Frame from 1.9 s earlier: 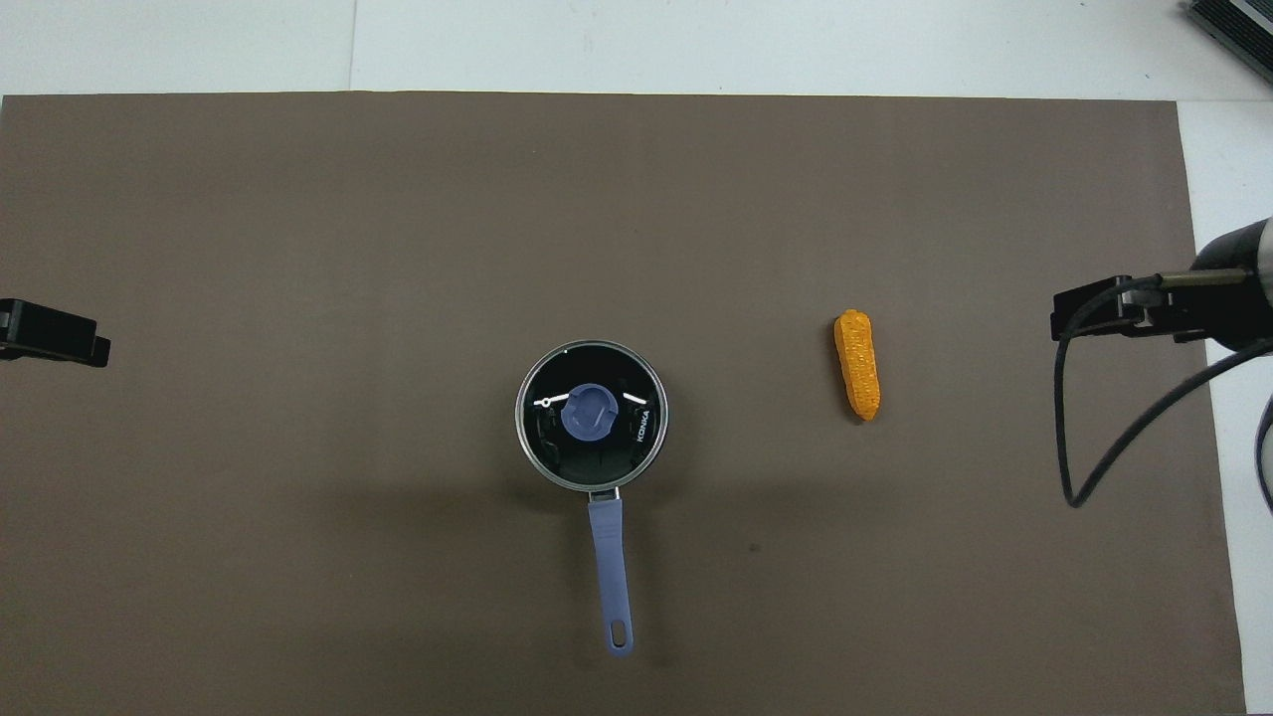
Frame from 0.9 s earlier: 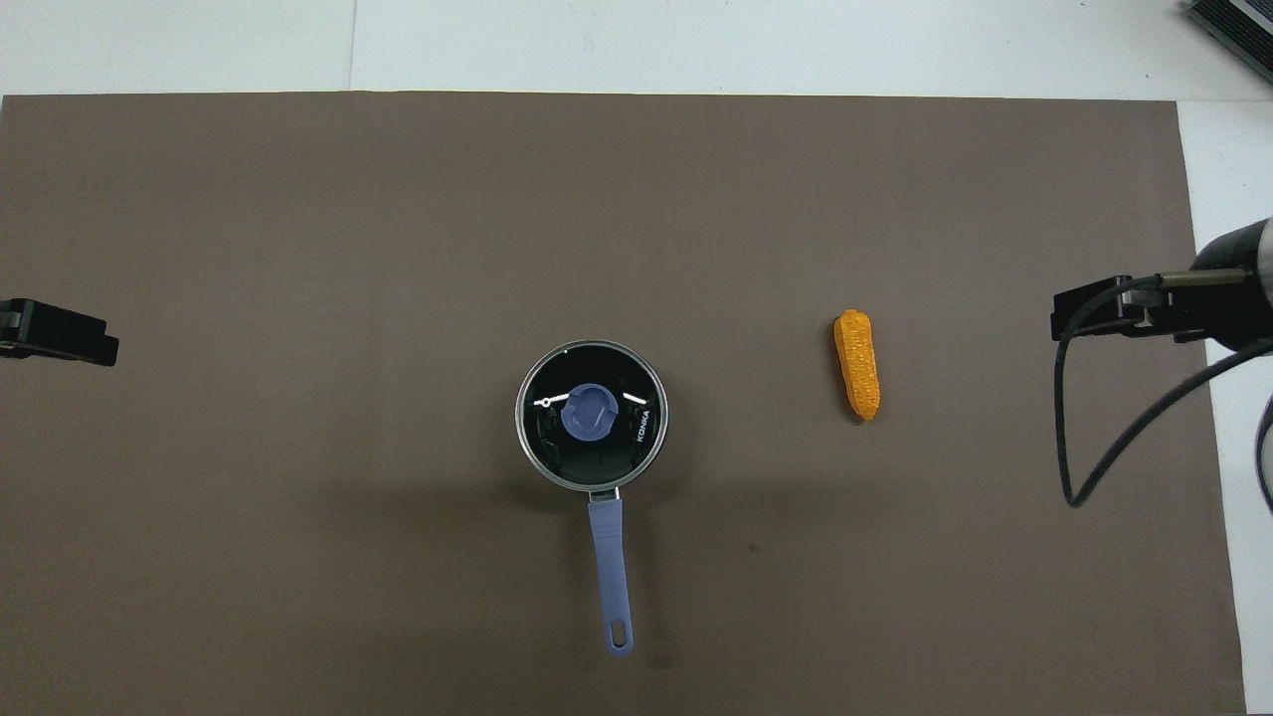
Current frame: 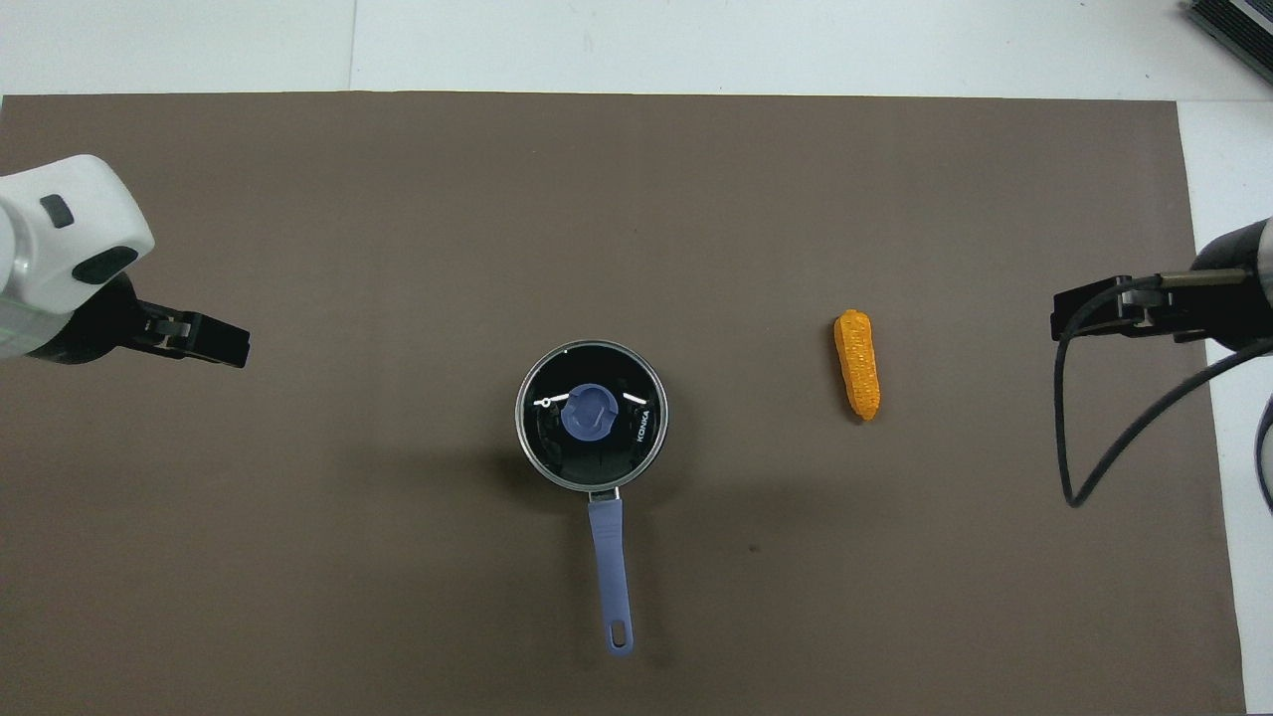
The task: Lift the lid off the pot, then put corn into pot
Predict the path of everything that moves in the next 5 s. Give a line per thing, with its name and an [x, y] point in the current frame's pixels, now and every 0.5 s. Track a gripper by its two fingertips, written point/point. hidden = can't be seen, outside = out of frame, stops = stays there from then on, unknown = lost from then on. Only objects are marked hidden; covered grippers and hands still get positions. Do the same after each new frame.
glass lid with blue knob: [591, 416] [591, 416] [591, 416] [591, 416] [591, 416] [591, 416] [591, 416] [591, 414] [587, 407] [514, 364] [468, 349]
robot's left gripper: [234, 353]/[132, 336] [321, 351]/[227, 329] [435, 353]/[344, 341] [568, 367]/[486, 363] [638, 409]/[558, 409] [629, 409]/[551, 410] [624, 406]/[550, 407] [606, 405]/[569, 406] [592, 386]/[556, 387] [526, 350]/[489, 353] [417, 329]/[380, 327]
robot's right gripper: [1176, 328]/[1061, 327] [1176, 328]/[1061, 327] [1176, 328]/[1061, 326] [1177, 328]/[1061, 326] [1171, 316]/[1057, 314] [1122, 294]/[1017, 293] [1041, 283]/[951, 283] [967, 322]/[888, 326] [921, 333]/[849, 339] [892, 341]/[828, 348] [876, 344]/[839, 349]

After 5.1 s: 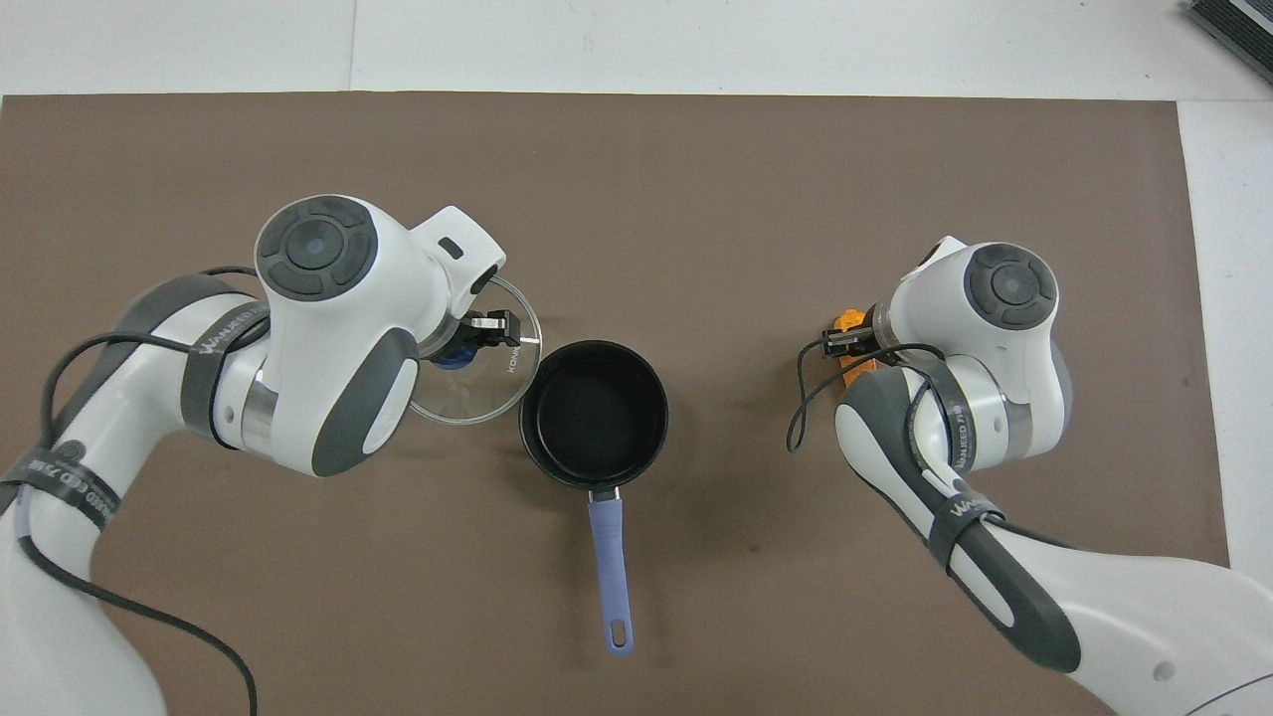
glass lid with blue knob: [463, 348] [306, 322] [277, 320] [279, 323] [280, 341] stops
yellow corn cob: [857, 364] [854, 362] [807, 341] [714, 362] [630, 406] [597, 416] stops
robot's left gripper: [404, 327]/[367, 325] [306, 319]/[271, 313] [288, 317]/[255, 310] [290, 321]/[257, 314] [292, 337]/[260, 331] [295, 335]/[230, 323] [291, 313]/[221, 300] [270, 296]/[194, 282] [226, 294]/[140, 281] [154, 300]/[53, 293] [107, 327]/outside
robot's right gripper: [874, 345]/[841, 349] [871, 341]/[844, 344] [817, 322]/[788, 322] [713, 348]/[681, 346] [652, 376]/[620, 373] [611, 392]/[580, 391] [608, 401]/[579, 402] [608, 404]/[579, 405] [622, 399]/[570, 402] [625, 384]/[550, 388] [747, 322]/[661, 311]

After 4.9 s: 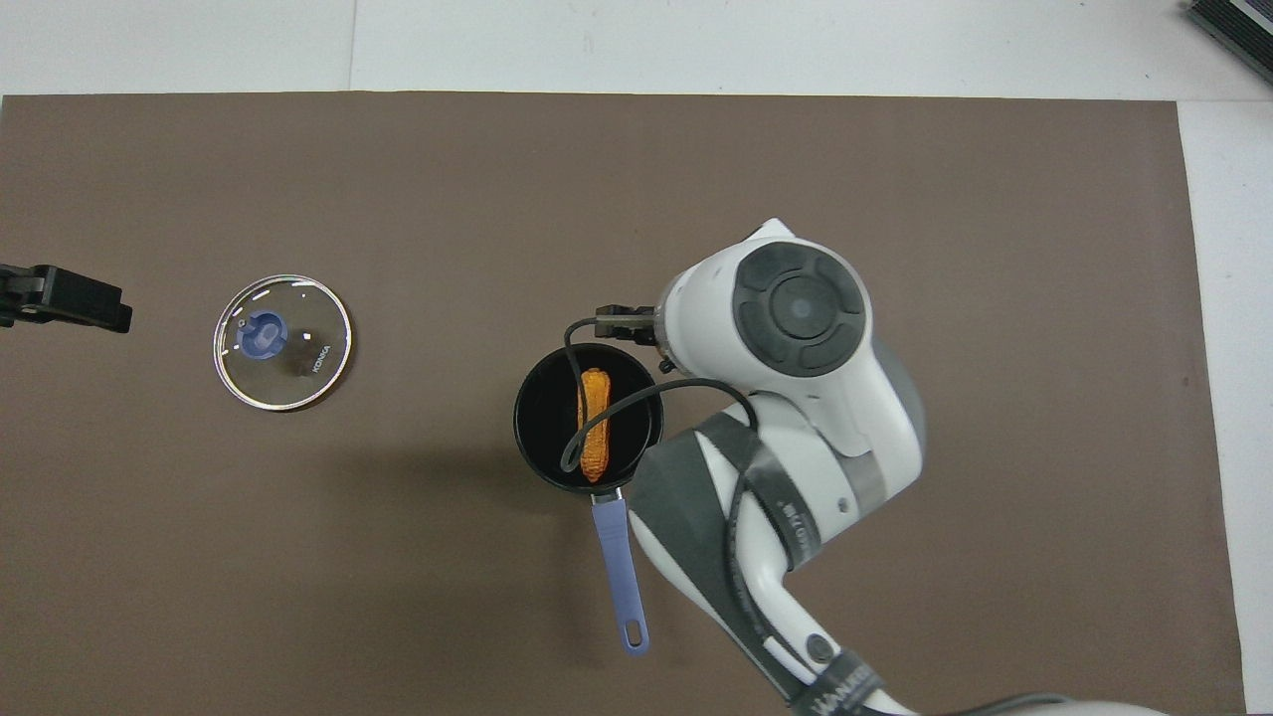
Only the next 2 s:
robot's left gripper: [115, 318]/[4, 313] [102, 337]/outside [94, 338]/outside [96, 338]/outside [77, 338]/outside
robot's right gripper: [708, 335]/[624, 328] [903, 287]/[812, 270] [1114, 294]/[1012, 274] [1216, 312]/[1103, 292] [1242, 319]/[1128, 300]

